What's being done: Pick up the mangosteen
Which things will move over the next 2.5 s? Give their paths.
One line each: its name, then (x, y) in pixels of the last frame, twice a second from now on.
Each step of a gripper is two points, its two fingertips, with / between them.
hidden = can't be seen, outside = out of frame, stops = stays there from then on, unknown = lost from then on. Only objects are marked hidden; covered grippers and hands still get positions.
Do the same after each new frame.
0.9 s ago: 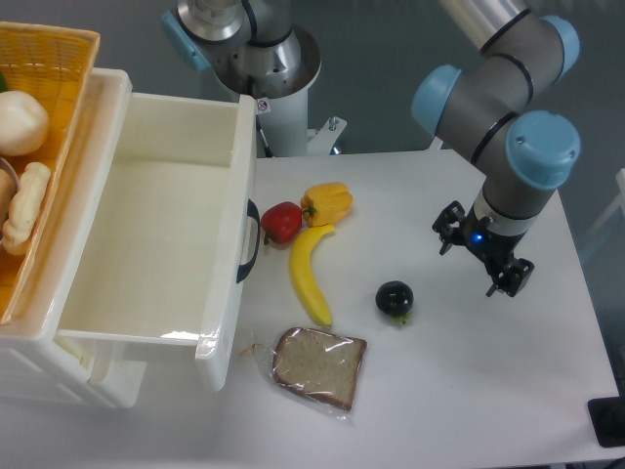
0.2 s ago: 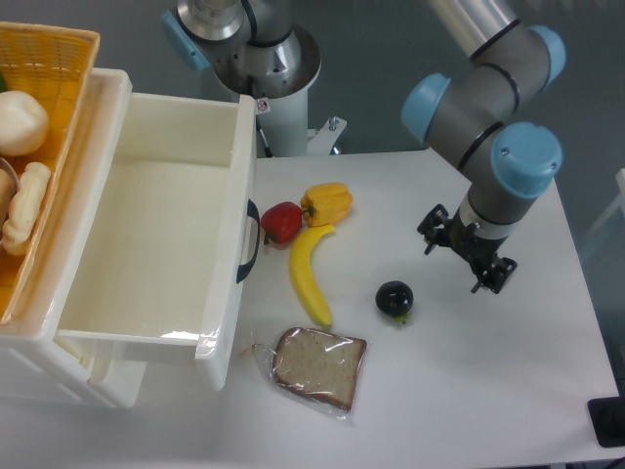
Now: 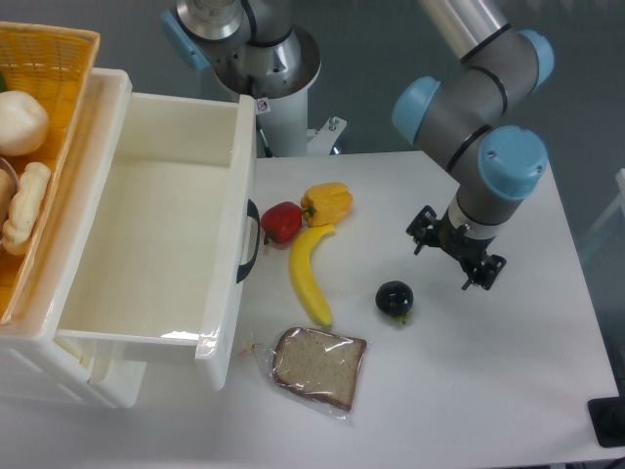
dark purple mangosteen: (394, 300) (394, 300) (394, 300) (394, 300) (394, 300) (426, 307)
gripper: (464, 284)/(420, 252) (447, 285)/(397, 266) (426, 301)/(378, 286) (416, 304)/(371, 291) (400, 302)/(388, 298) (424, 310)/(423, 310)

